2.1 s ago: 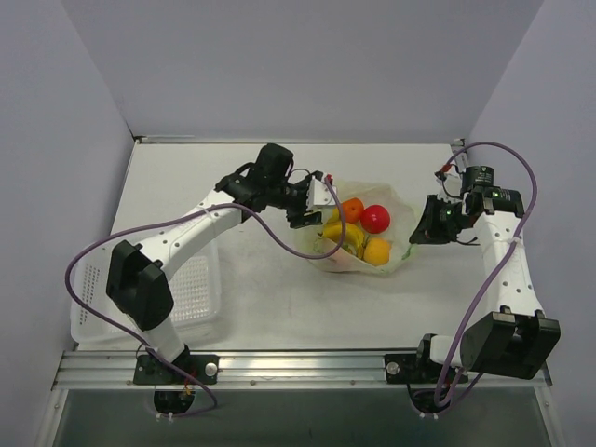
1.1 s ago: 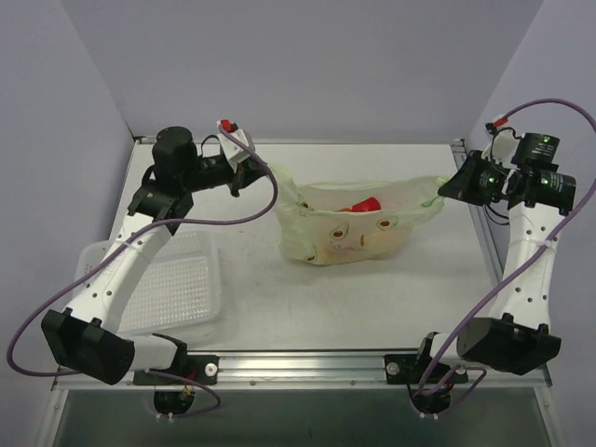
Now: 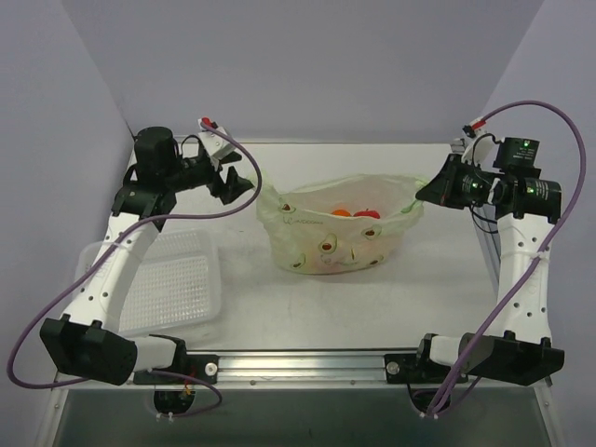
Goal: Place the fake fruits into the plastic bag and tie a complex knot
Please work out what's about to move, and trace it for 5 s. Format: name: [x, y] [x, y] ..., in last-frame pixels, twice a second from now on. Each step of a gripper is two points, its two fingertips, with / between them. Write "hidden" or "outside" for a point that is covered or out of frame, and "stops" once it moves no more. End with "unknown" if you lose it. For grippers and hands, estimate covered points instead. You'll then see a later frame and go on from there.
pale green plastic bag with avocado print: [337, 224] [337, 225] [339, 231] [339, 237] [333, 236] [329, 234] [331, 235] [337, 237] stops
robot's left gripper: [241, 156]/[256, 182] [263, 131]/[280, 171] [343, 168]/[348, 202] [347, 218]/[348, 246] [345, 233]/[345, 233] [335, 219]/[335, 219] [340, 224]/[340, 224] [345, 230]/[345, 230] [344, 234]/[344, 234] [345, 227]/[345, 227] [346, 233]/[346, 233]
robot's right gripper: [417, 195]/[420, 195] [415, 196]/[417, 196] [417, 211]/[420, 211] [419, 207]/[421, 207] [409, 202]/[430, 202] [408, 230]/[431, 210] [385, 222]/[396, 194] [392, 210]/[393, 210] [385, 203]/[395, 224] [396, 220]/[420, 213] [377, 231]/[394, 215]

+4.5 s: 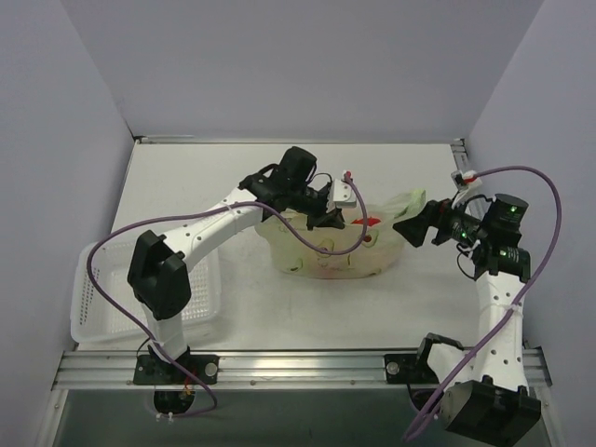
yellow fake bananas: hidden hidden [309, 237] [311, 240] [313, 242] [314, 243] hidden hidden hidden hidden [315, 250]
robot's left gripper: [345, 227]/[345, 227] [346, 233]/[346, 233] [351, 247]/[351, 247] [351, 248]/[351, 248] [357, 261]/[357, 261] [356, 258]/[356, 258] [355, 254]/[355, 254] [323, 185]/[326, 214] [237, 218]/[248, 244] [275, 222]/[283, 252] [303, 230]/[303, 230]
robot's right gripper: [394, 224]/[418, 215] [377, 227]/[393, 214] [380, 220]/[382, 222] [365, 219]/[379, 232] [371, 217]/[385, 232] [359, 219]/[380, 237] [369, 231]/[371, 231] [364, 237]/[366, 236] [363, 240]/[365, 239] [361, 243]/[363, 242] [356, 239]/[358, 238]

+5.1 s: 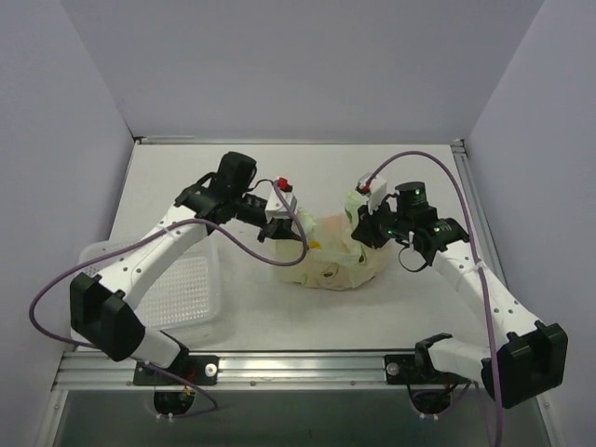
pale green plastic bag with avocado print: [331, 250] [328, 259] [327, 258] [327, 259] [326, 261] [322, 266] [322, 266] [321, 264] stops
fake orange: [334, 227] hidden [327, 229] [326, 230] hidden hidden hidden hidden [319, 235] stops
yellow fake bananas: [315, 250] [315, 268] [314, 270] [312, 270] hidden hidden hidden hidden hidden hidden hidden
robot's left gripper: [307, 238]/[307, 238] [312, 258]/[312, 258] [307, 251]/[305, 259] [305, 250]/[304, 256] [322, 262]/[322, 262] [335, 259]/[335, 260] [336, 256]/[336, 257] [338, 253]/[334, 264] [297, 208]/[296, 229] [321, 208]/[319, 225] [330, 206]/[330, 206]
robot's right gripper: [352, 235]/[353, 233] [334, 246]/[338, 241] [349, 253]/[366, 237] [359, 266]/[372, 248] [346, 246]/[348, 245] [338, 256]/[343, 249] [335, 268]/[343, 249] [339, 250]/[340, 248] [338, 252]/[339, 250] [338, 253]/[339, 251] [343, 243]/[345, 241]

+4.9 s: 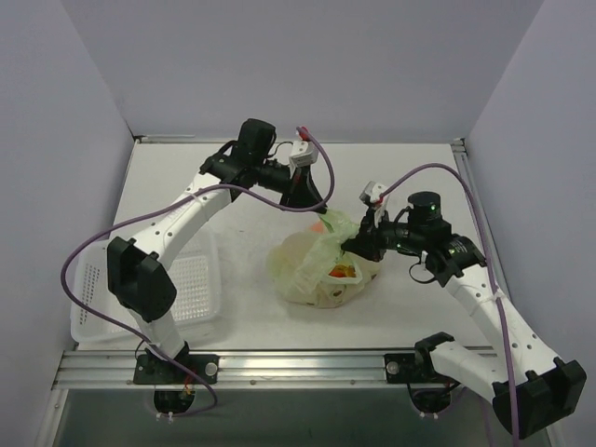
pale green plastic bag with avocado print: [322, 263] [345, 264] [343, 272] [340, 276] stops
red fake apple: [341, 277] [348, 265] hidden [342, 266] [345, 269] stops
robot's left gripper: [327, 210]/[327, 210] [351, 183]/[351, 183] [317, 219]/[317, 219] [328, 246]/[328, 246] [341, 254]/[341, 254] [342, 251]/[342, 251] [337, 253]/[337, 253] [334, 252]/[334, 252] [333, 248]/[333, 248] [330, 240]/[331, 251] [324, 218]/[327, 251]
robot's right gripper: [342, 246]/[343, 244] [353, 228]/[354, 228] [347, 229]/[349, 230] [346, 230]/[348, 230] [346, 237]/[348, 237] [342, 247]/[365, 232] [338, 250]/[353, 227] [340, 254]/[354, 224] [343, 258]/[356, 226] [348, 240]/[349, 238] [345, 242]/[346, 240]

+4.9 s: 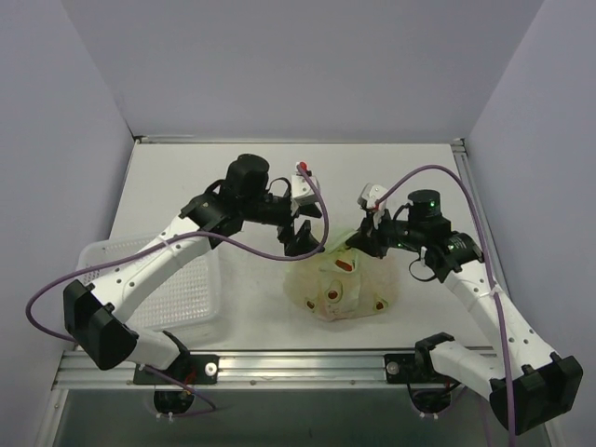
pale green plastic bag with avocado print: [341, 278] [341, 275] [342, 252] [348, 261] [346, 274] [347, 274] [347, 274] [346, 276] [336, 273] [324, 265] [328, 268]
robot's left gripper: [322, 216]/[326, 249] [324, 243]/[325, 248] [337, 180]/[337, 180] [342, 212]/[342, 212] [342, 245]/[342, 245] [348, 248]/[348, 248] [346, 250]/[346, 250] [350, 254]/[350, 254] [345, 239]/[345, 239] [336, 242]/[336, 242] [336, 247]/[336, 247]
robot's right gripper: [346, 242]/[347, 239] [343, 241]/[345, 239] [355, 207]/[357, 208] [364, 221]/[365, 223] [356, 231]/[358, 233] [343, 236]/[354, 243] [384, 216]/[391, 217] [354, 259]/[361, 259] [324, 247]/[333, 251] [327, 243]/[337, 246] [360, 223]/[365, 222]

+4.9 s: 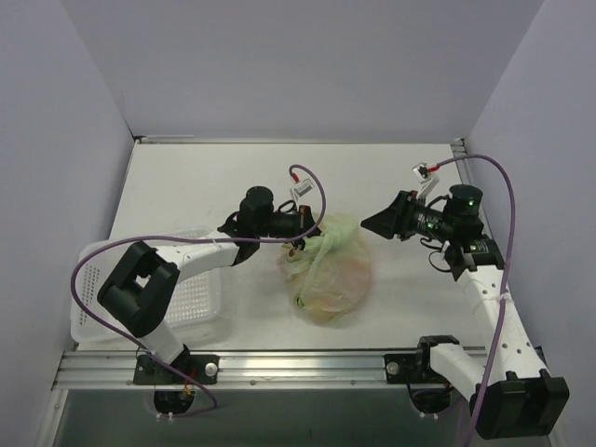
robot's left gripper: [336, 247]/[336, 247] [336, 246]/[336, 246] [339, 239]/[339, 239] [346, 240]/[346, 240] [348, 237]/[348, 237] [348, 237]/[348, 237] [347, 236]/[347, 236] [346, 235]/[346, 235] [346, 237]/[346, 237] [347, 240]/[347, 240] [351, 242]/[351, 242]
robot's right gripper: [362, 223]/[369, 221] [346, 234]/[351, 233] [335, 247]/[338, 245] [329, 250]/[333, 248] [360, 227]/[369, 224] [353, 243]/[364, 239] [337, 244]/[341, 243] [335, 245]/[352, 237] [364, 229]/[369, 227] [339, 243]/[350, 237] [330, 241]/[342, 236]

